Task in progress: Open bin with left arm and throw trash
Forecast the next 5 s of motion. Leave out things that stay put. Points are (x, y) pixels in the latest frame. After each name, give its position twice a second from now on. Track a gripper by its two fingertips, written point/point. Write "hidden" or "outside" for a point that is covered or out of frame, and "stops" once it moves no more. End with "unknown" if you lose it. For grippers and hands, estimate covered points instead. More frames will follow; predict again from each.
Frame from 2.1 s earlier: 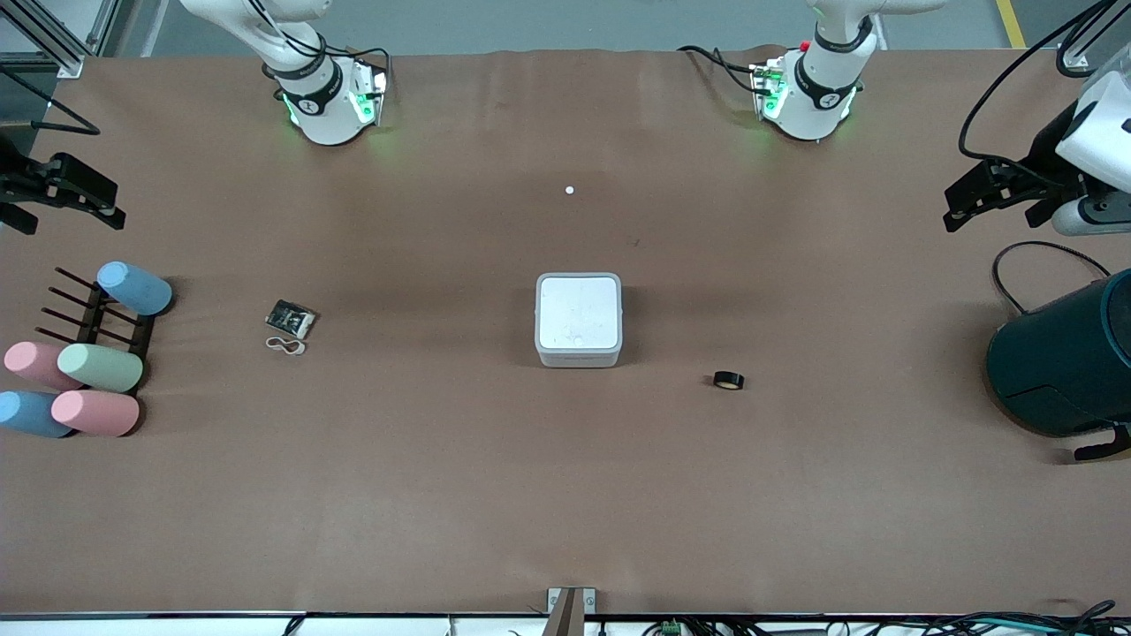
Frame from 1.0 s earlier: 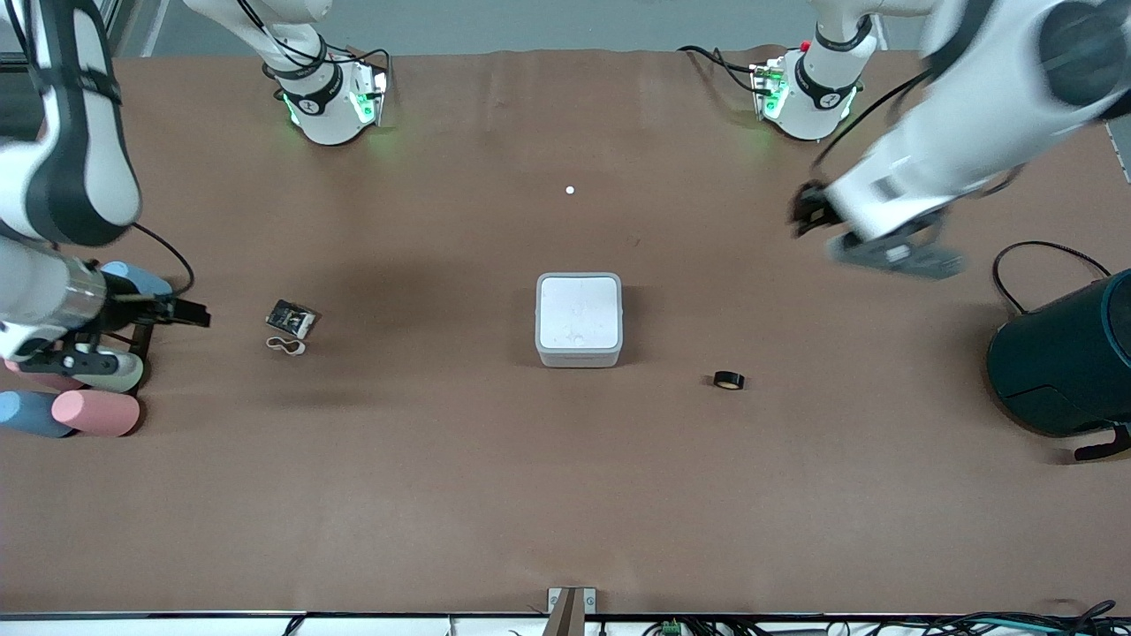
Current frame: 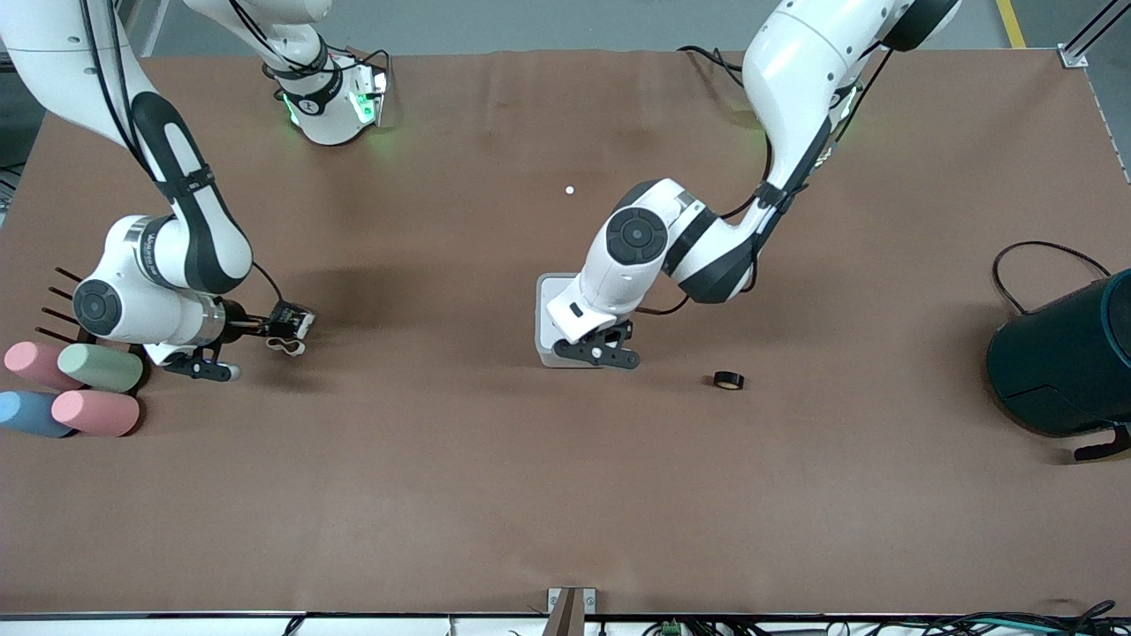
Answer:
small black packet: (292, 318) (292, 318) (290, 320) (289, 322) (290, 324) (377, 318) (511, 299) (575, 299) (576, 309) (568, 323) (563, 330)
robot's left gripper: (580, 341)/(580, 341) (586, 343)/(587, 343) (711, 387)/(725, 389) (702, 381)/(748, 390) (693, 378)/(739, 387) (694, 371)/(738, 380) (706, 376)/(732, 381) (706, 381)/(732, 386) (680, 374)/(705, 379) (628, 344)/(655, 346) (594, 320)/(620, 317)
robot's right gripper: (247, 323)/(289, 330) (260, 309)/(300, 320) (268, 310)/(306, 321) (278, 312)/(302, 320) (286, 315)/(302, 323) (363, 318)/(378, 330) (514, 289)/(531, 299) (569, 290)/(586, 297) (567, 298)/(586, 306) (551, 298)/(590, 314) (483, 311)/(525, 334)

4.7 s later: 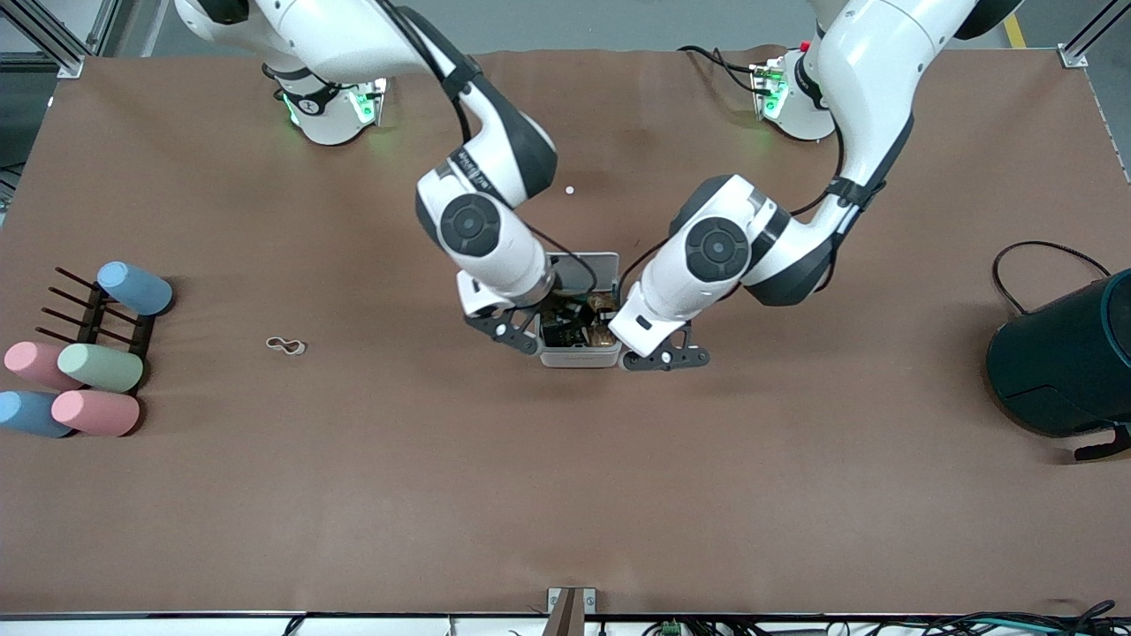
twisted pale rubber band: (286, 345) hidden hidden hidden (286, 345) (286, 345) (286, 345) (286, 345) (288, 343) (395, 337) (514, 330)
robot's left gripper: (611, 332)/(638, 331) (594, 320)/(619, 317) (583, 319)/(629, 313) (608, 337)/(658, 331) (801, 365)/(857, 355) (921, 299)/(997, 296) (951, 229)/(1029, 223) (963, 228)/(1039, 220) (956, 229)/(1030, 223) (955, 240)/(1030, 235) (951, 255)/(1026, 251)
robot's right gripper: (541, 300)/(583, 320) (438, 313)/(480, 338) (317, 326)/(353, 356) (278, 343)/(314, 367) (258, 349)/(295, 367) (258, 342)/(296, 358) (263, 339)/(301, 354) (276, 346)/(295, 354) (283, 346)/(289, 349) (342, 340)/(348, 345) (503, 322)/(509, 328)

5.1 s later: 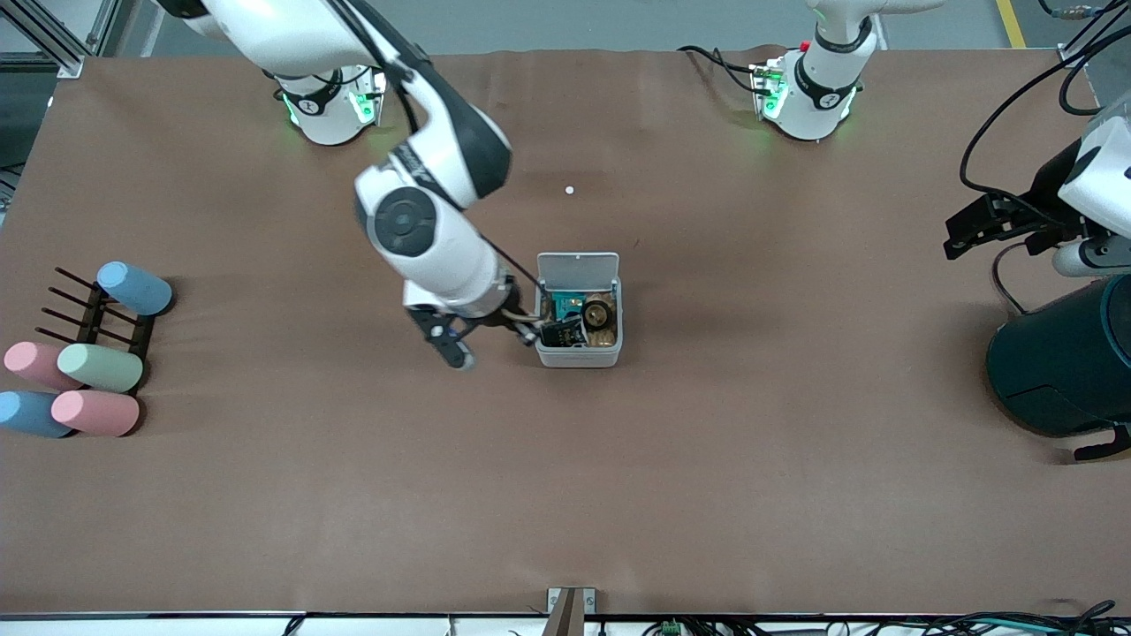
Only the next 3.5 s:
twisted pale rubber band: (535, 329) (592, 323) (595, 328) (599, 333) stops
robot's left gripper: (951, 253)/(1026, 249) (947, 233)/(1022, 229) stops
robot's right gripper: (529, 326)/(534, 332) (587, 330)/(591, 335) (588, 327)/(594, 334) (585, 313)/(604, 334) (580, 303)/(607, 333) (526, 313)/(551, 350) (301, 281)/(342, 313) (108, 218)/(171, 222)

